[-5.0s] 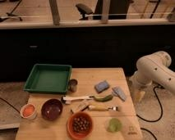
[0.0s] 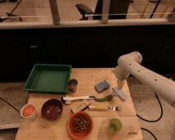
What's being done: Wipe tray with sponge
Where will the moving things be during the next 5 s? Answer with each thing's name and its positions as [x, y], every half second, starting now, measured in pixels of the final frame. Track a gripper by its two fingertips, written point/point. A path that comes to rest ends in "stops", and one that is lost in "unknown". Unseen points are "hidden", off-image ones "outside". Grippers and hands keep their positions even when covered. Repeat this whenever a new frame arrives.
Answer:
robot's right gripper: [119, 89]/[112, 74] [117, 89]/[110, 74] [115, 89]/[108, 74] [113, 89]/[106, 74] [112, 89]/[105, 75] [112, 90]/[105, 76] [111, 90]/[104, 77] [111, 91]/[104, 78] [111, 92]/[104, 79] [111, 92]/[104, 79] [110, 91]/[104, 81]

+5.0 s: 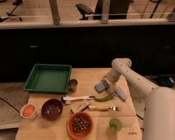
blue sponge: [102, 87] [102, 87] [101, 88] [101, 88] [100, 89] [100, 89] [100, 90] [99, 90] [99, 91] stops
robot's right gripper: [110, 91]/[104, 81] [110, 90]/[105, 81] [109, 89]/[105, 82] [108, 88]/[106, 84] [108, 86]/[107, 85] [109, 87]/[108, 86] [110, 87]/[110, 86] [109, 90]/[106, 84] [108, 89]/[105, 83] [109, 92]/[101, 81] [107, 91]/[99, 80]

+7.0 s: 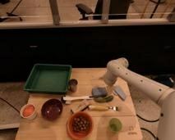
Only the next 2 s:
robot's right gripper: [108, 95]/[99, 81] [106, 95]/[97, 82] [103, 95]/[96, 84] [100, 92]/[98, 88] [99, 91]/[99, 90]

